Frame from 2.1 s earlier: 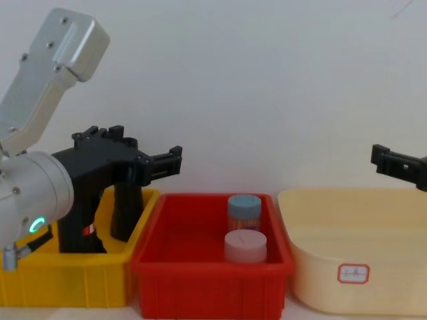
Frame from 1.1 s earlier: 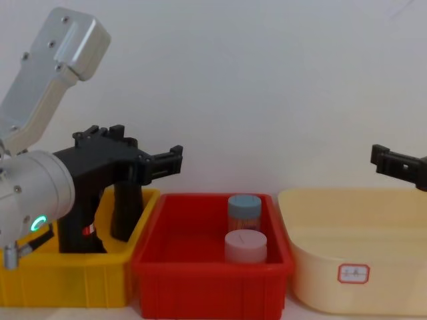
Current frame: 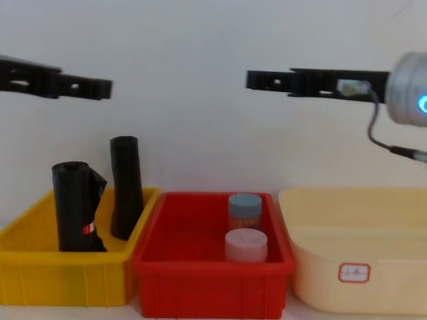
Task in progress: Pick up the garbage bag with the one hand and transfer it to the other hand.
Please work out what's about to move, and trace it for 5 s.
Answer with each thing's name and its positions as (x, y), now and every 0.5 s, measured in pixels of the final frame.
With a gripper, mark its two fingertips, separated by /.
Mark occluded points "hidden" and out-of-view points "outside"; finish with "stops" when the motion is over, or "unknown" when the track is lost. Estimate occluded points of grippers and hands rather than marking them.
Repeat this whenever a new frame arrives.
left gripper: (107, 90)/(100, 89) (61, 140)/(55, 139) (58, 176)/(54, 171) (70, 192)/(65, 186) (94, 193)/(86, 187) (110, 194)/(101, 187) (112, 194)/(103, 188) stops
right gripper: (252, 80)/(249, 80) (208, 85)/(204, 87) (197, 105)/(192, 107) (193, 114)/(187, 115) (187, 118)/(182, 119) (182, 120)/(176, 122) (190, 146)/(184, 147) (207, 199)/(203, 197) (214, 234)/(213, 229) (218, 244)/(217, 240) (223, 250)/(222, 246)

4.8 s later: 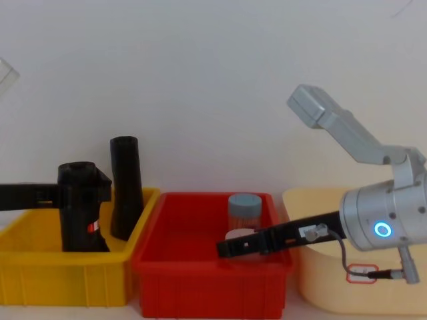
black garbage bag roll: (83, 220) (83, 220) (108, 166) (132, 112) (170, 65) (261, 45) (336, 37) (372, 36) (382, 36) (385, 36) (386, 36)
pink-lidded toothpick jar: (246, 262) (247, 262) (269, 216) (290, 169) (322, 133) (396, 140) (419, 202) (413, 243) stops
left gripper: (109, 193)/(105, 189) (109, 193)/(105, 189) (131, 133)/(127, 131) (153, 72)/(149, 73) (187, 20)/(183, 23) (270, 6)/(265, 7) (343, 0)/(337, 0) (381, 0)/(374, 0) (392, 0)/(385, 0) (394, 0)/(388, 0) (395, 0)/(388, 0)
right gripper: (220, 251)/(219, 246) (226, 250)/(225, 246) (249, 200)/(248, 198) (272, 151)/(270, 149) (306, 113)/(304, 112) (385, 119)/(382, 118) outside outside outside outside (386, 48)/(377, 52)

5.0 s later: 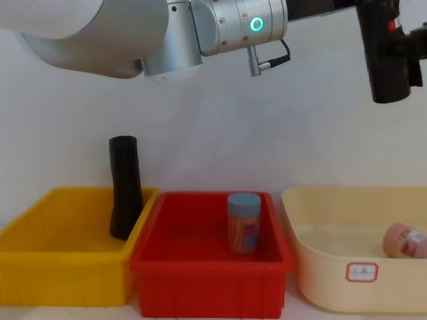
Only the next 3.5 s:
black garbage bag roll: (386, 36) (386, 36) (383, 36) (386, 35) (387, 35) (396, 45) (424, 105) (426, 235)
pink-lidded toothpick jar: (410, 243) (410, 243) (410, 243) (410, 243) (410, 243) (410, 243) (410, 243) (400, 248)
left gripper: (395, 0)/(388, 0) (395, 0)/(388, 0) (395, 0)/(388, 0) (398, 0)/(384, 0) (403, 0)/(376, 0) stops
right gripper: (386, 48)/(377, 52) (358, 60)/(351, 60) (357, 65)/(352, 65) (363, 64)/(359, 63) (365, 64)/(361, 63) (377, 77)/(373, 75) (414, 129)/(411, 129) (426, 159)/(418, 156)

